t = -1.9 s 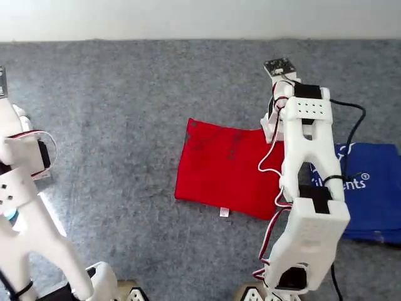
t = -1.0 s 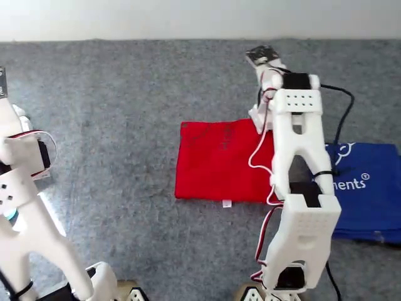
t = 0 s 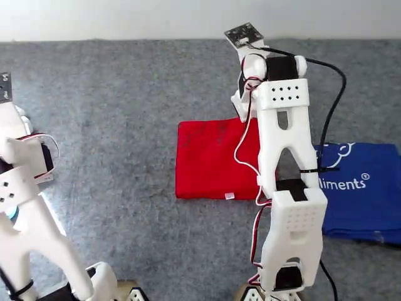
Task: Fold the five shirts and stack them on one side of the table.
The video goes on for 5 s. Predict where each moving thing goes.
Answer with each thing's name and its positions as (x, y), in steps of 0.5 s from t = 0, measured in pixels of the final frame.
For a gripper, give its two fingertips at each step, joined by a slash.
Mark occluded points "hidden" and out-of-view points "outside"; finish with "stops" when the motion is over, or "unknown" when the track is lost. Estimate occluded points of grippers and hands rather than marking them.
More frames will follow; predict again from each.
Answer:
red shirt: (224, 159) (225, 160) (225, 160) (226, 162) (227, 163) (226, 164) (231, 168) (229, 164) (223, 152) (223, 144) (223, 144)
right gripper: (249, 119)/(261, 115) (253, 129)/(266, 124) (256, 138)/(271, 133) (254, 152)/(273, 146) (250, 163)/(269, 156) (241, 166)/(260, 161) (252, 172)/(265, 161) (257, 157)/(262, 148) (253, 132)/(257, 125) (242, 124)/(254, 120) (226, 131)/(243, 132)

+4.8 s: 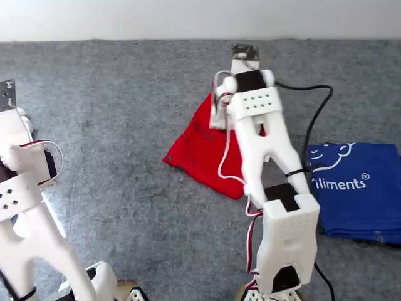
red shirt: (223, 144) (223, 144) (230, 144) (267, 145) (304, 146) (336, 153) (362, 167) (383, 182) (387, 191) stops
right gripper: (227, 129)/(244, 129) (225, 135)/(240, 137) (231, 140)/(243, 143) (270, 140)/(280, 142) (308, 139)/(316, 141) (344, 146)/(349, 148) (376, 163)/(378, 166) (400, 178)/(400, 181) (387, 181)/(396, 187) (339, 190)/(363, 195) (324, 192)/(345, 197)

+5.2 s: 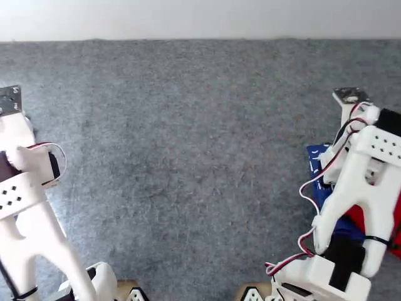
red shirt: (387, 194) (387, 195) (385, 196) (385, 196) (385, 197) (385, 198) (383, 199) (381, 199) stops
left gripper: (34, 165)/(42, 164) (48, 160)/(56, 159) stops
right gripper: (333, 188)/(350, 194) (330, 194)/(348, 199) (336, 195)/(349, 200) (336, 191)/(350, 196) (334, 199)/(353, 202) (330, 203)/(350, 206) (325, 203)/(347, 204) (320, 204)/(344, 203) (316, 204)/(341, 202) (330, 176)/(355, 182) (341, 161)/(364, 171)

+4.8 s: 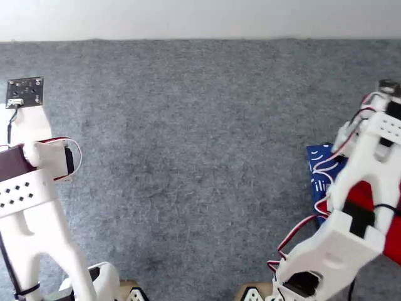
red shirt: (380, 200) (381, 200) (381, 200) (382, 200) (377, 195) (361, 191) stops
right gripper: (339, 159)/(363, 169) (345, 164)/(365, 173) (352, 170)/(367, 177) (358, 176)/(370, 181) (355, 171)/(361, 174) (338, 165)/(345, 168) (352, 169)/(358, 172) (351, 169)/(357, 172) (352, 164)/(360, 168) (360, 151)/(372, 158) outside

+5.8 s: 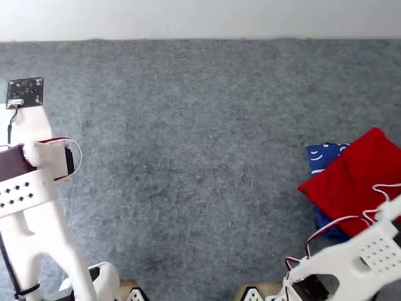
white shirt: (10, 137) (10, 137) (10, 137) (10, 137) (10, 137) (10, 137) (10, 137) (11, 131) (45, 105) (164, 107) (191, 156)
left gripper: (48, 160)/(56, 159) (33, 157)/(44, 157) (17, 155)/(32, 155) (11, 147)/(28, 148) (19, 132)/(34, 132) (26, 122)/(38, 122) (23, 133)/(36, 135) (19, 134)/(30, 136) (37, 93)/(43, 94) (154, 83)/(161, 87) (198, 128)/(213, 141)
right gripper: outside outside outside (373, 205)/(386, 211) (366, 213)/(377, 217) (359, 220)/(370, 222) (357, 222)/(368, 224) stops

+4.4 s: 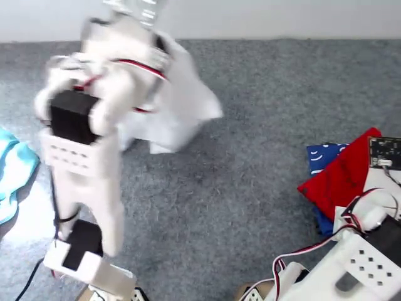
white shirt: (159, 98) (186, 146) (191, 156) (191, 156) (191, 156) (191, 156) (191, 156) (192, 157) (194, 158) (199, 160) (200, 161)
left gripper: (145, 74)/(150, 77) (189, 119)/(203, 130) (147, 142)/(161, 151) (84, 160)/(95, 163) (33, 174)/(42, 173) (31, 175)/(40, 173) (29, 176)/(37, 174) (30, 176)/(39, 174) (63, 172)/(77, 174) (112, 157)/(135, 167) (119, 143)/(142, 154)
right gripper: (355, 223)/(366, 225) (355, 223)/(366, 225) (319, 228)/(332, 225) (273, 234)/(289, 225) (236, 239)/(254, 225) (233, 237)/(246, 227) (230, 235)/(239, 228) (242, 229)/(247, 225) (270, 217)/(275, 213) (283, 212)/(288, 208) (283, 213)/(288, 209)

